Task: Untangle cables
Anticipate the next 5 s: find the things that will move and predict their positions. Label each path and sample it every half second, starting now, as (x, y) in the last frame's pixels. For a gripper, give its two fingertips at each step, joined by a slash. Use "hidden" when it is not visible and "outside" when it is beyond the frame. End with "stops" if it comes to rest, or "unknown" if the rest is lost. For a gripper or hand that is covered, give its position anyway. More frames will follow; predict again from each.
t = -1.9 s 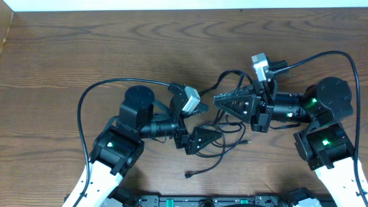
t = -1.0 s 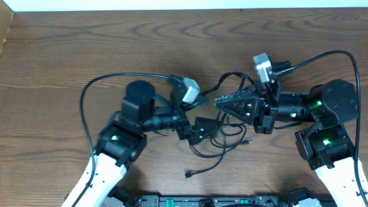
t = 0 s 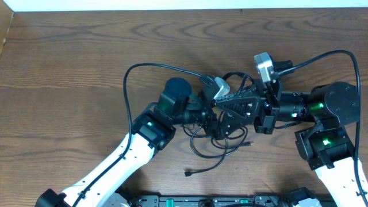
black USB cable: (231, 103) (231, 101) (242, 95) (249, 93) (255, 93) (268, 92) (273, 86) (243, 85) (223, 86) stops
black cable with silver plug: (214, 109) (213, 107) (212, 108) (199, 105) (184, 102) (161, 92) (96, 111) (121, 104) (136, 106) (140, 105) (152, 92)
coiled black cable: (217, 145) (217, 145) (216, 144) (202, 148) (185, 153) (172, 152) (146, 149) (145, 149) (146, 150) (145, 151) (144, 151)
robot's left gripper: (233, 99)/(247, 122) (238, 109)/(239, 109) (224, 101)/(224, 101) (185, 98)/(186, 99) (153, 90)/(153, 91) (103, 72)/(104, 72) (68, 72)/(69, 71) (97, 70)/(98, 70) (127, 71)/(128, 71) (142, 65)/(143, 65) (158, 43)/(159, 43)
robot's right gripper: (218, 104)/(218, 104) (219, 101)/(219, 101) (244, 80)/(244, 80) (262, 69)/(262, 69) (286, 71)/(286, 71) (323, 85)/(323, 85) (327, 89)/(327, 89) (274, 82)/(274, 82) (258, 85)/(258, 85) stops

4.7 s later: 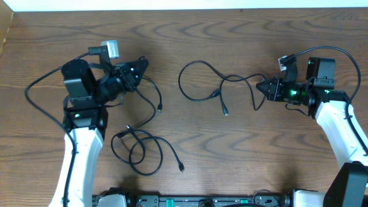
black USB cable: (222, 86) (223, 86) (225, 86) (256, 81) (325, 79) (359, 97) (366, 132) (357, 118) (358, 140) (358, 140) hidden
black cable with silver plug: (144, 101) (157, 86) (164, 74) (170, 90) (174, 94) (174, 94) (174, 94) (174, 94) (174, 94) (186, 103) (197, 111)
robot's left gripper: (148, 59)/(148, 59) (161, 36)/(161, 37) (164, 41)/(164, 41) (171, 58)/(172, 58) (173, 64)/(174, 64) (174, 64)/(174, 64) (174, 64)/(174, 64) (174, 64)/(174, 64) (174, 64)/(174, 64) (199, 84)/(199, 84) (217, 107)/(217, 107)
robot's right gripper: (258, 86)/(258, 86) (258, 86)/(258, 86) (265, 81)/(265, 81) (303, 66)/(303, 66) outside outside outside outside outside (360, 58)/outside (270, 76)/(281, 64)

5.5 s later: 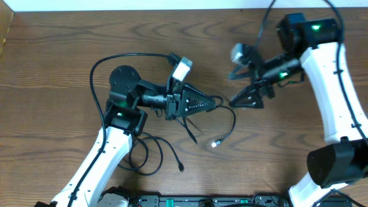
black cable with silver plug: (208, 118) (210, 117) (218, 104) (268, 70) (328, 51) (348, 62) (355, 63) (355, 66) (348, 62) (347, 55) (347, 51)
robot's left gripper: (213, 102)/(213, 103) (212, 98)/(212, 99) (212, 92)/(212, 101) (212, 87)/(213, 105) stops
robot's right gripper: (229, 105)/(227, 80) (214, 109)/(210, 93) (211, 94)/(211, 94) (283, 41)/(283, 41) outside outside outside outside outside (363, 34)/outside (324, 35)/(348, 38)

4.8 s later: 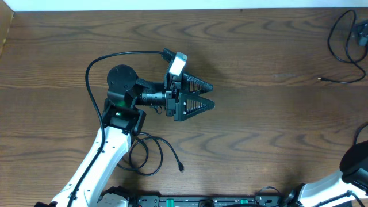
coiled black cable: (144, 152) (144, 152) (144, 152) (144, 152) (144, 152) (144, 152) (144, 152) (144, 152) (144, 152) (144, 153) (150, 144)
robot's left gripper: (212, 87)/(213, 105) (212, 87)/(213, 105) (212, 90)/(212, 106) (144, 59)/(149, 66) (91, 70)/(100, 55) (61, 121)/(85, 102) (56, 125)/(81, 106) stops
robot's right gripper: (353, 27)/outside (291, 42)/(313, 39) (247, 55)/(267, 45) (229, 70)/(248, 56) (223, 73)/(242, 59) (203, 89)/(218, 71) (176, 137)/(184, 114) (163, 153)/(166, 127) (156, 152)/(158, 129) (151, 149)/(155, 128) (149, 138)/(149, 138)

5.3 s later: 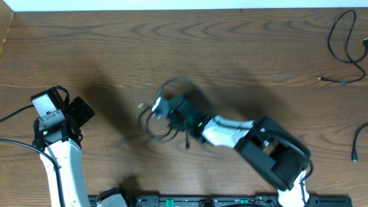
coiled black cable: (162, 124) (231, 81) (309, 76) (333, 86) stops
robot's left gripper: (56, 125)/(81, 106) (56, 125)/(81, 106) (56, 125)/(81, 106) (56, 125)/(81, 106) (56, 125)/(81, 106) (56, 125)/(81, 107) (56, 126)/(81, 107) (56, 126)/(81, 107) (56, 125)/(81, 106) (92, 127)/(120, 117) (100, 114)/(128, 106)
robot's right gripper: (171, 109)/(171, 109) (248, 74)/(248, 74) (329, 84)/(329, 84) (349, 98)/(360, 106) (363, 58)/outside (315, 54)/(349, 54) (307, 69)/(337, 71) (302, 78)/(332, 82) stops

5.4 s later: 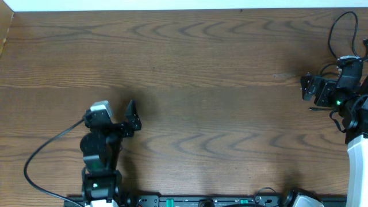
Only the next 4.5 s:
robot's left gripper: (105, 105)/(133, 101) (106, 108)/(134, 106) (105, 116)/(132, 112) stops
robot's right gripper: (302, 78)/(332, 82) (302, 78)/(332, 82) (302, 78)/(332, 82) (302, 78)/(332, 82) (302, 78)/(332, 82) (302, 78)/(332, 82) (302, 78)/(332, 82) (302, 78)/(332, 82) (307, 77)/(339, 79) (289, 89)/(321, 87)

